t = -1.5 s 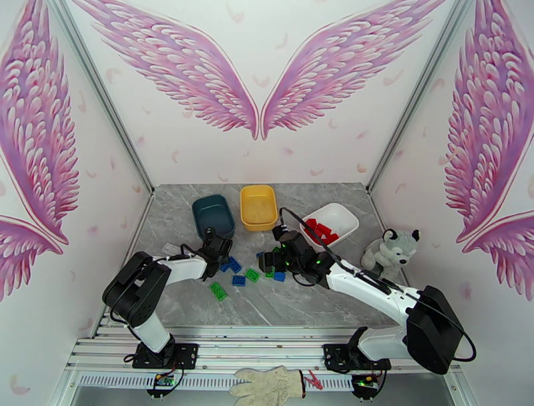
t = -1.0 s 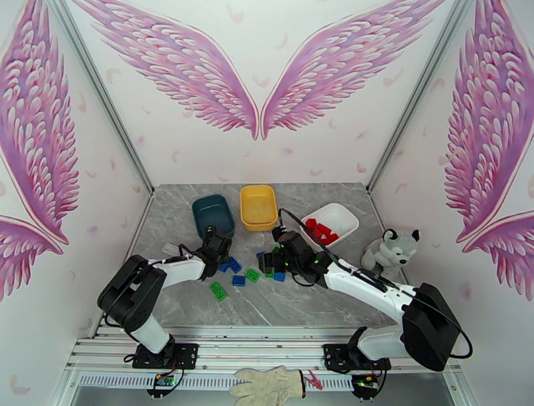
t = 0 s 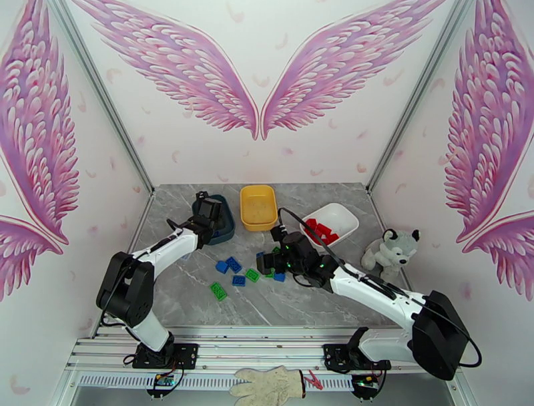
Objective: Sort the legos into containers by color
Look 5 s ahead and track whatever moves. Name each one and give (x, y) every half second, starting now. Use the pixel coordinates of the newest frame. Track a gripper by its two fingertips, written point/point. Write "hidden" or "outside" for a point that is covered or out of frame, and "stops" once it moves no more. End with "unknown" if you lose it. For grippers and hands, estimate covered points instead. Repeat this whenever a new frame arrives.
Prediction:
small blue lego brick: (222, 266) hidden hidden hidden hidden hidden hidden hidden (214, 236) stops
left gripper: (212, 223)/(222, 226) (213, 239)/(225, 243) (214, 256)/(228, 260) (214, 268)/(230, 274) (214, 266)/(228, 271) (216, 264)/(226, 268) (213, 251)/(223, 254) (211, 223)/(222, 226) (209, 221)/(223, 226) (219, 256)/(235, 261) (227, 262)/(244, 266)
right gripper: (259, 270)/(259, 257) (258, 273)/(257, 260) (257, 275)/(254, 263) (256, 277)/(253, 266) (256, 277)/(253, 266) (256, 277)/(252, 265) (254, 274)/(250, 262) (246, 263)/(243, 250) (246, 263)/(244, 251) (249, 264)/(247, 251) (250, 263)/(248, 250)

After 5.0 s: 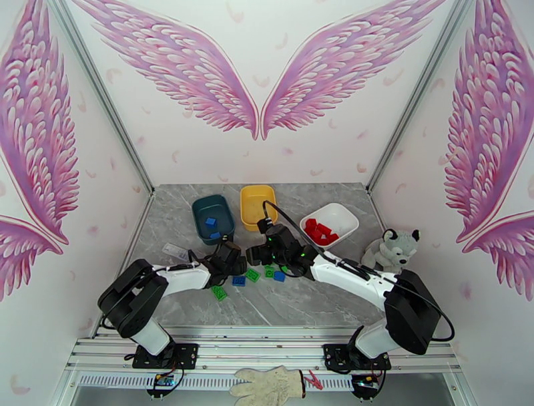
left gripper: (227, 262)/(244, 266) (227, 260)/(242, 264) (228, 258)/(239, 261) (217, 248)/(227, 250) (204, 224)/(218, 228) (211, 224)/(229, 228) (216, 253)/(235, 257) (224, 272)/(243, 278) (233, 278)/(248, 285) (232, 276)/(246, 282) (226, 268)/(239, 274)

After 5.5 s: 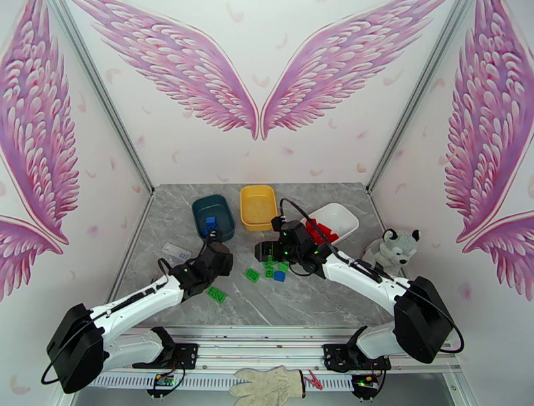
left gripper: (220, 261)/(231, 265) (211, 223)/(221, 227) (214, 212)/(231, 216) (230, 229)/(248, 233) (245, 247)/(263, 251) (254, 251)/(269, 254) (256, 255)/(268, 258) (252, 257)/(262, 261) (245, 253)/(254, 256) (232, 239)/(243, 243) (219, 226)/(231, 229)
right gripper: (258, 259)/(256, 246) (257, 259)/(255, 246) (255, 261)/(253, 248) (265, 257)/(264, 244) (275, 252)/(275, 239) (276, 252)/(276, 239) (276, 252)/(276, 239) (275, 252)/(275, 239) (272, 254)/(272, 241) (266, 256)/(266, 244) (263, 258)/(262, 245)

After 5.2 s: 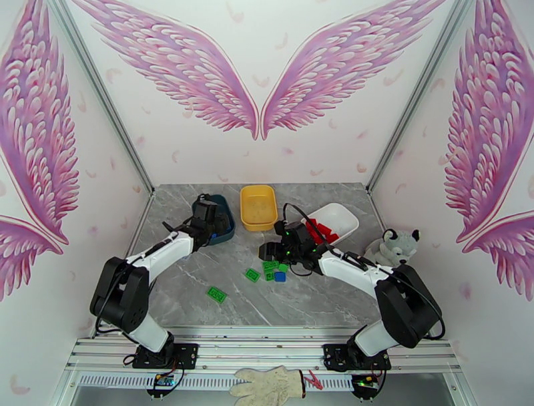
small blue lego brick: (279, 277) (279, 277) hidden hidden hidden hidden hidden hidden hidden (217, 216) (217, 216)
left gripper: (214, 221)/(227, 224) (210, 257)/(233, 259) (210, 265)/(234, 266) (213, 252)/(239, 255) (215, 250)/(240, 253) (211, 251)/(236, 252) (197, 253)/(223, 250) (184, 256)/(209, 250) (176, 258)/(201, 250) (169, 261)/(192, 250) (170, 259)/(193, 249)
right gripper: (261, 258)/(261, 246) (266, 261)/(266, 248) (277, 291)/(275, 275) (270, 293)/(270, 274) (269, 287)/(269, 270) (272, 282)/(271, 271) (258, 267)/(256, 256) (244, 261)/(241, 250) (237, 268)/(233, 256) (229, 275)/(225, 262) (220, 314)/(216, 297)

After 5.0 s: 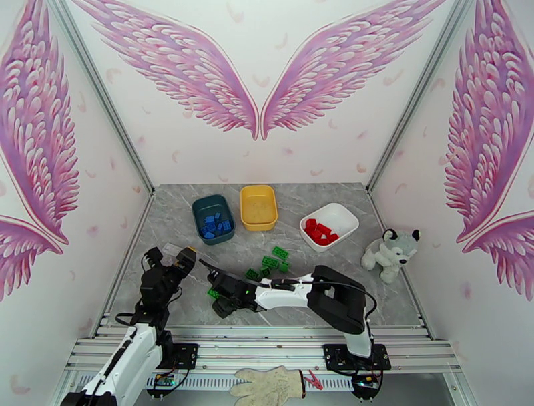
long green lego brick: (217, 294) hidden hidden hidden hidden (254, 215) (251, 210) stops
left gripper: (170, 259)/(193, 249) (165, 256)/(186, 246) (168, 256)/(189, 246) (191, 254)/(214, 246) (214, 251)/(238, 246) (213, 251)/(236, 247) (209, 251)/(232, 248) (215, 251)/(239, 249) stops
right gripper: (220, 314)/(216, 297) (219, 307)/(215, 292) (229, 302)/(226, 292) (241, 260)/(239, 250) (253, 219)/(251, 208) (257, 232)/(257, 219) (266, 250)/(266, 237) (278, 268)/(277, 255) (277, 273)/(276, 259) (272, 273)/(272, 260) (270, 273)/(270, 261)

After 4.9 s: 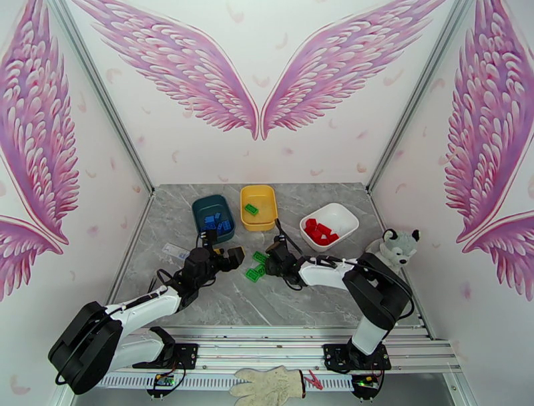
left gripper: (218, 251)/(241, 249) (219, 251)/(243, 249) (222, 250)/(244, 247) (219, 247)/(242, 243) (214, 246)/(237, 242) (215, 247)/(237, 244) (221, 248)/(244, 247) (229, 248)/(251, 247) stops
right gripper: (269, 272)/(270, 260) (275, 275)/(274, 264) (273, 269)/(272, 258) (261, 238)/(260, 227) (254, 220)/(253, 208) (263, 242)/(263, 229) (277, 270)/(276, 255) (278, 270)/(276, 256) (277, 257)/(276, 245) stops

